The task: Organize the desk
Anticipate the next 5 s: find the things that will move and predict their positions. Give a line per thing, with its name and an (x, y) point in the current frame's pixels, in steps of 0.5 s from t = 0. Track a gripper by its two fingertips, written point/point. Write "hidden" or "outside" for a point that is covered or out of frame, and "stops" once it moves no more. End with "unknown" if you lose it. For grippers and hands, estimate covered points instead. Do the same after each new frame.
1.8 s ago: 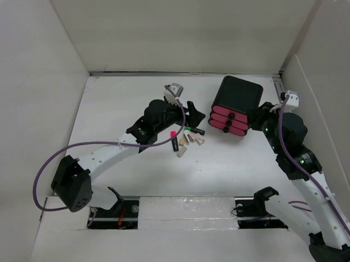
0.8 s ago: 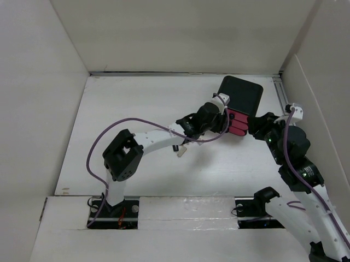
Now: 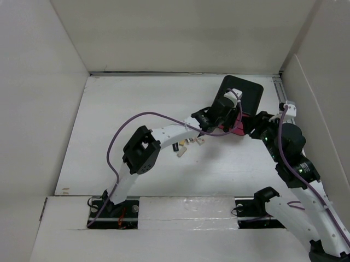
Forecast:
pink drawer with black knob: (235, 103) (237, 101) (236, 102) (232, 108) (229, 113) (227, 115) (226, 117) stops
pink-capped highlighter: (174, 141) (174, 141) (174, 141) (174, 141) hidden hidden hidden hidden (174, 141) hidden (190, 111)
robot's left gripper: (226, 115)/(234, 119) (229, 112)/(234, 114) (226, 115)/(231, 118) (220, 122)/(225, 125) (216, 127)/(221, 129) (209, 124)/(222, 131) (193, 123)/(195, 124) (170, 138)/(180, 137) (170, 139)/(177, 138) (171, 137)/(174, 136) (180, 114)/(184, 113)
robot's right gripper: (243, 117)/(250, 118) (242, 118)/(250, 119) (254, 118)/(265, 119) (259, 116)/(266, 117) (252, 119)/(256, 120) (248, 121)/(254, 122) (241, 122)/(241, 122) (232, 125)/(233, 125) (230, 125)/(232, 125) (232, 124)/(233, 124) (234, 124)/(235, 124)

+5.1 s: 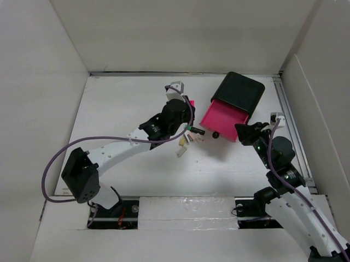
pink-capped highlighter: (190, 111) (221, 110) (226, 113) (226, 124) stops
robot's left gripper: (190, 108)/(194, 108) (219, 107)/(223, 108) (224, 108)/(228, 110) (223, 108)/(229, 110) (187, 103)/(194, 103) (186, 119)/(192, 118) (186, 122)/(193, 121) (183, 128)/(192, 126) (185, 123)/(192, 121) (186, 126)/(193, 125) (183, 133)/(189, 133)

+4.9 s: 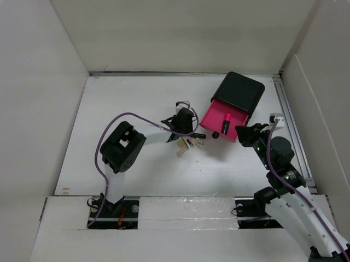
green-capped highlighter: (196, 135) (193, 138) hidden hidden hidden hidden (214, 111) (216, 115) (218, 119) stops
white mini stapler: (188, 142) (191, 149) stops
robot's left gripper: (185, 131)/(190, 131) (177, 139)/(184, 140) (188, 135)/(196, 137) (187, 136)/(192, 137) (179, 133)/(183, 133) (197, 110)/(202, 111) (216, 114)/(221, 115) (217, 117)/(221, 118) (215, 114)/(223, 117) (207, 120)/(208, 121) (206, 140)/(213, 144)

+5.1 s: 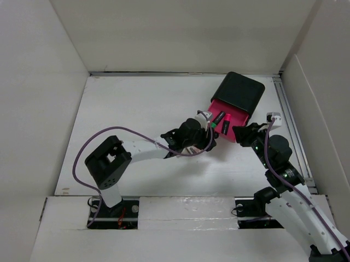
pink drawer with black knob: (225, 118) (225, 118) (227, 117) (230, 111) (235, 103) (239, 98) stops
pink-capped highlighter: (226, 124) (226, 124) (228, 121) (232, 114) hidden hidden hidden hidden hidden hidden hidden
green-capped highlighter: (218, 120) (218, 120) (219, 117) (224, 111) hidden hidden hidden hidden hidden hidden hidden
robot's left gripper: (208, 140)/(216, 144) (215, 135)/(219, 138) (216, 134)/(220, 136) (221, 124)/(226, 126) (227, 115)/(232, 117) (231, 108)/(236, 110) (212, 116)/(224, 120) (222, 117)/(230, 120) (225, 117)/(234, 120) (226, 115)/(233, 118) (228, 114)/(233, 116)
robot's right gripper: (234, 126)/(238, 126) (236, 126)/(236, 126) (247, 118)/(247, 118) (256, 120)/(256, 120) (252, 121)/(252, 121) (247, 122)/(247, 122) (245, 121)/(245, 121) (240, 125)/(241, 125) (238, 126)/(241, 125) (237, 126)/(240, 126) (234, 126)/(237, 126)

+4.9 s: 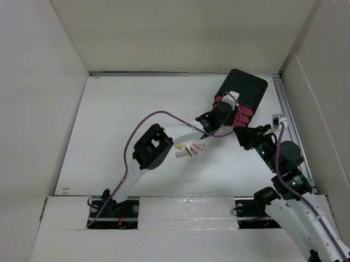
pink drawer with black knob: (237, 105) (233, 109) (229, 114) (226, 118) stops
robot's left gripper: (228, 114)/(233, 117) (226, 117)/(231, 119) (219, 124)/(223, 126) (216, 127)/(221, 129) (208, 124)/(221, 130) (186, 133)/(194, 135) (175, 148)/(187, 150) (177, 150)/(188, 152) (182, 151)/(186, 152) (181, 156)/(183, 157) (180, 150)/(182, 151)
robot's right gripper: (234, 127)/(237, 126) (234, 126)/(236, 126) (235, 125)/(237, 125) (235, 126)/(236, 126) (235, 126)/(238, 126) (234, 125)/(234, 125) (229, 127)/(233, 127) (229, 127)/(232, 127) (227, 127)/(230, 127) (227, 127)/(230, 126) (239, 124)/(239, 124)

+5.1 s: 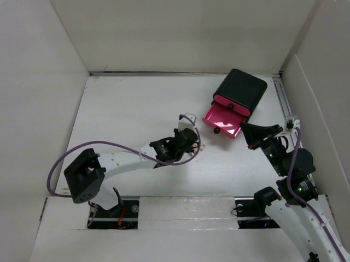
small yellow eraser: hidden hidden (179, 146) hidden hidden hidden hidden hidden hidden hidden (217, 122)
robot's left gripper: (189, 140)/(191, 141) (225, 112)/(227, 112) (219, 114)/(229, 117) (185, 132)/(195, 134) (177, 146)/(184, 146) (177, 143)/(184, 143) (180, 142)/(183, 142) (190, 121)/(193, 121) (219, 106)/(223, 106) (219, 108)/(228, 110) (207, 116)/(212, 117)
robot's right gripper: (241, 122)/(241, 122) (243, 126)/(243, 126) (244, 127)/(244, 127) (242, 127)/(242, 127) (241, 127)/(241, 127) (241, 127)/(241, 127) (241, 127)/(241, 127) (240, 128)/(240, 128) (238, 131)/(238, 131) stops

